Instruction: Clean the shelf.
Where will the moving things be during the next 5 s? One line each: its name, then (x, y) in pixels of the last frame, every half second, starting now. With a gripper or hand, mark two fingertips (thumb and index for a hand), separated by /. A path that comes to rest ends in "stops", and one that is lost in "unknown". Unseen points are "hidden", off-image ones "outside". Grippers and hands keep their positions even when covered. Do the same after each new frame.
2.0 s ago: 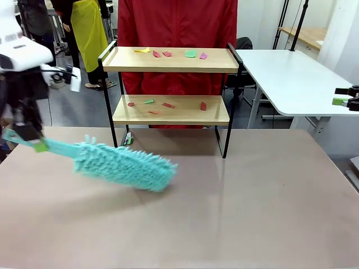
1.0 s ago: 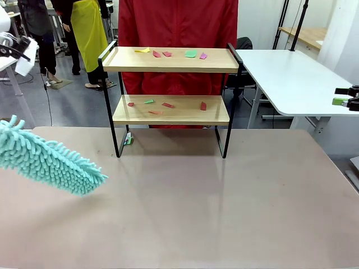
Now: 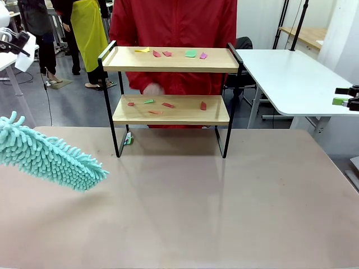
teal microfiber duster: (44, 155) (44, 155) (44, 155) (44, 155) (44, 155) (44, 155) (85, 135) (143, 132) (174, 136) (177, 129) (178, 115)
human hand: (163, 95)/(158, 100) (183, 94)/(180, 99) (191, 94)/(188, 98) (191, 94)/(188, 98) (192, 94)/(189, 98) (188, 83)/(186, 87) outside outside outside outside outside
robot's left gripper: outside outside outside outside outside outside outside (67, 139)/(68, 136) (123, 152)/(121, 151) (125, 151)/(123, 150) (146, 139)/(142, 138)

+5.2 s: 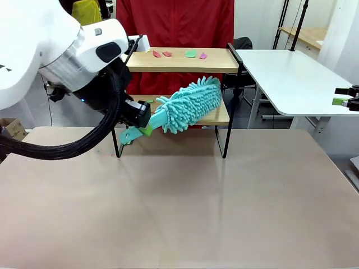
teal microfiber duster: (178, 109) (194, 103) (207, 98) (209, 98) (212, 102) (211, 106) (198, 106) (175, 107) (149, 106) (127, 106) (122, 106)
small green paper scrap: (149, 101) (149, 101) (149, 101) (149, 101) (149, 101) (149, 101) (148, 101) (147, 101) hidden hidden (106, 136)
red paper scrap: hidden hidden hidden (168, 105) (168, 105) (168, 105) (168, 105) hidden hidden (105, 129) (105, 146)
robot's left gripper: (149, 132)/(146, 131) (181, 124)/(177, 124) (200, 113)/(196, 113) (213, 113)/(209, 113) (222, 124)/(218, 124) (223, 127)/(219, 127) (208, 128)/(204, 128) (182, 130)/(178, 131) (152, 131)/(147, 131) (122, 132)/(117, 132) (119, 133)/(114, 132)

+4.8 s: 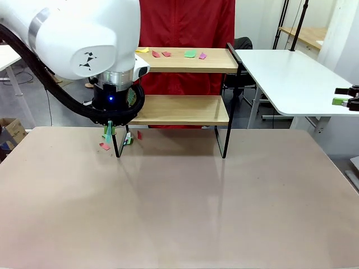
teal microfiber duster: (121, 106) (125, 106) (131, 104) (128, 102) (122, 101) (113, 111) (123, 113) (125, 132) (76, 147) (43, 159) (40, 164)
orange paper scrap: hidden hidden hidden hidden (118, 127) (120, 157) stops
robot's left gripper: (114, 132)/(109, 132) (122, 134)/(118, 133) (131, 127)/(127, 127) (120, 126)/(116, 126) (104, 123)/(100, 123) (75, 132)/(72, 131) (65, 128)/(64, 126) (61, 140)/(61, 137) outside outside outside

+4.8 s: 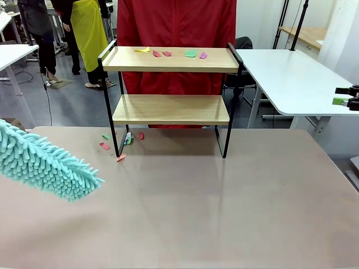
teal microfiber duster: (39, 164) (40, 164) (40, 164) (41, 163) (42, 163) (42, 162) (65, 135) (106, 93) (152, 56) (199, 19) (220, 5)
robot's left gripper: outside outside outside outside outside outside outside (17, 50)/(19, 46) (105, 5)/(103, 4) outside (206, 5)/(200, 5)

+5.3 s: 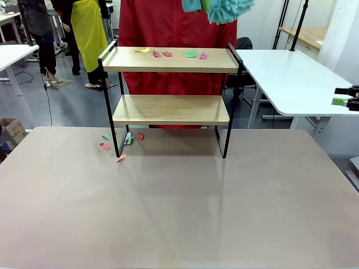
teal microfiber duster: (222, 6) (217, 22) (222, 34) (226, 47) (219, 48) (190, 48) (151, 48) (122, 49) (109, 47) (107, 41) (105, 35)
yellow paper scrap: (143, 50) (143, 50) (143, 50) (143, 50) (143, 50) (143, 50) (134, 50) hidden (97, 104) hidden hidden
red paper scrap: (156, 54) (156, 54) (156, 54) (156, 54) (156, 54) (151, 55) (120, 57) (109, 81) (115, 115) stops
red paper scrap: (167, 54) (167, 54) (167, 54) (167, 54) (167, 54) (156, 54) (124, 55) (112, 88) (118, 137) stops
large green paper scrap: (191, 54) (191, 54) (191, 54) (191, 54) (191, 54) (168, 53) (131, 54) (94, 94) (69, 153) (67, 156) (66, 158)
magenta paper scrap: (203, 56) (203, 56) (203, 56) (203, 56) (201, 56) (174, 56) (137, 57) (117, 58) hidden hidden (113, 58)
robot's left gripper: (209, 7)/(203, 7) (224, 30)/(218, 30) (235, 45)/(229, 46) (240, 62)/(235, 63) (233, 64)/(228, 65) (198, 65)/(193, 66) (159, 66)/(154, 67) (122, 70)/(116, 70) (99, 67)/(94, 66) (92, 56)/(86, 55) (97, 55)/(91, 54)

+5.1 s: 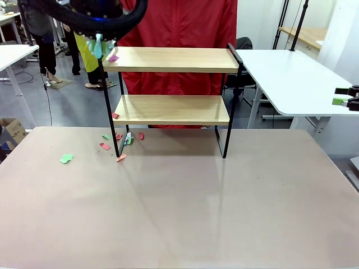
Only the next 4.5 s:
teal microfiber duster: (104, 34) (123, 27) (139, 23) (141, 28) (147, 46) (137, 49) (112, 48) (95, 42) (102, 29) (111, 17)
red paper scrap: (115, 115) (115, 115) (115, 115) (115, 115) (115, 115) (115, 115) (114, 115) (107, 126) (95, 140) (84, 152)
magenta paper scrap: (113, 58) (113, 58) (113, 58) (113, 58) (113, 58) (113, 58) hidden (111, 143) (114, 146) (118, 149)
robot's left gripper: (102, 51)/(96, 50) (124, 31)/(118, 30) (134, 34)/(128, 34) (138, 42)/(132, 41) (143, 61)/(138, 60) (131, 70)/(126, 69) (95, 70)/(89, 69) (87, 57)/(81, 56) (90, 46)/(84, 45) (97, 31)/(92, 31)

